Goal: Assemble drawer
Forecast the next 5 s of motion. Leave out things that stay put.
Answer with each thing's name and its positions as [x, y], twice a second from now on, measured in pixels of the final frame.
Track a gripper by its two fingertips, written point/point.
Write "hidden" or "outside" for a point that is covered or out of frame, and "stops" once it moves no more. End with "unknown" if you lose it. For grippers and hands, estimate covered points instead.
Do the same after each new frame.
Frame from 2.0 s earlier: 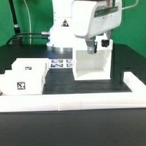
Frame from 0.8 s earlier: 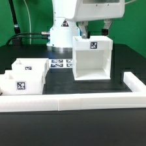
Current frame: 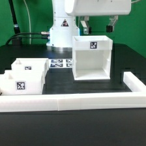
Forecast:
white drawer housing: [92, 58] [92, 58] [92, 58] [92, 58] [92, 58] [94, 58] [91, 60] [90, 68] [91, 71] [93, 70] [99, 68]
gripper: [90, 33]/[108, 32] [93, 34]/[114, 33] [94, 35]/[114, 34] [99, 43]/[118, 41] [103, 44]/[115, 43] [109, 43]/[110, 43] [106, 45]/[107, 45] [107, 52]/[108, 51] [108, 53]/[109, 53] [112, 52]/[114, 52] [115, 51]/[116, 51]

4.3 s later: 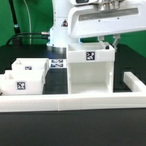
white drawer housing: [91, 70] [96, 68] [102, 66] [108, 64] [112, 67] [115, 70] [118, 72] stops
gripper: [109, 52]/[111, 52] [114, 52]/[115, 52] [117, 51]/[118, 51] [118, 53]/[119, 53] [120, 56]/[121, 56] [126, 60]/[127, 60] [128, 62]/[129, 62] [125, 60]/[135, 63] [124, 59]/[139, 62] [115, 35]/[134, 34] [104, 41]/[128, 38]

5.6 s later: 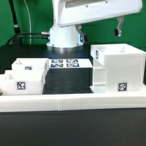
white drawer tray with knob: [22, 83] [22, 83] [22, 83] [22, 83] [22, 83] [22, 83] [22, 83] [22, 83] [28, 83] [28, 82] [39, 74]
gripper: [88, 41]/[114, 36] [64, 43]/[88, 40] [57, 44]/[81, 41] [42, 57]/[66, 56] [35, 68]/[59, 66] [34, 69]/[57, 68] [31, 79]/[54, 78] [33, 82]/[56, 81] [43, 82]/[46, 82] [44, 82]/[45, 82] [53, 75]/[55, 75]

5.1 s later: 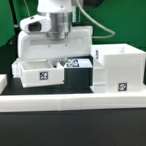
white drawer tray with knob: [42, 73] [44, 73] [52, 75] [60, 77] [65, 78] [66, 80] [66, 81] [69, 81] [72, 82] [76, 84] [80, 84]
gripper: [56, 72]/[57, 71] [56, 71]/[57, 71] [57, 71]/[58, 71] [56, 73]/[56, 72] [54, 73]/[54, 73] [55, 77]/[55, 76] [55, 77]/[55, 77] [60, 79]/[59, 78] [64, 81]/[64, 80] [64, 81]/[64, 81] [69, 81]/[68, 81]

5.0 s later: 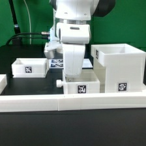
white drawer tray with knob: [80, 84] [85, 85] [85, 85] [85, 86] [87, 86] [87, 86] [87, 86] [87, 86] [89, 86] [92, 86] [91, 87]
gripper: [69, 81]/[68, 81] [72, 82]/[72, 81] [72, 82]/[72, 82] [73, 83]/[73, 82] [77, 83]/[77, 82] [77, 83]/[77, 82] [77, 82]/[77, 82] [77, 82]/[77, 82] [78, 82]/[78, 82] [80, 82]/[80, 82] [79, 84]/[78, 80]

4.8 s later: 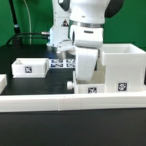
white drawer tray with knob: [91, 86] [91, 87] [91, 87] [91, 87] [91, 87] [93, 87] [102, 86] [112, 86] [115, 86] stops
gripper: [79, 82]/[79, 82] [79, 84]/[78, 76] [70, 72]/[69, 64] [55, 74]/[55, 66] [47, 82]/[48, 73] [61, 84]/[61, 74] [73, 84]/[73, 74] [84, 84]/[84, 73] [85, 84]/[86, 74] [66, 70]/[70, 62] [58, 63]/[63, 56]

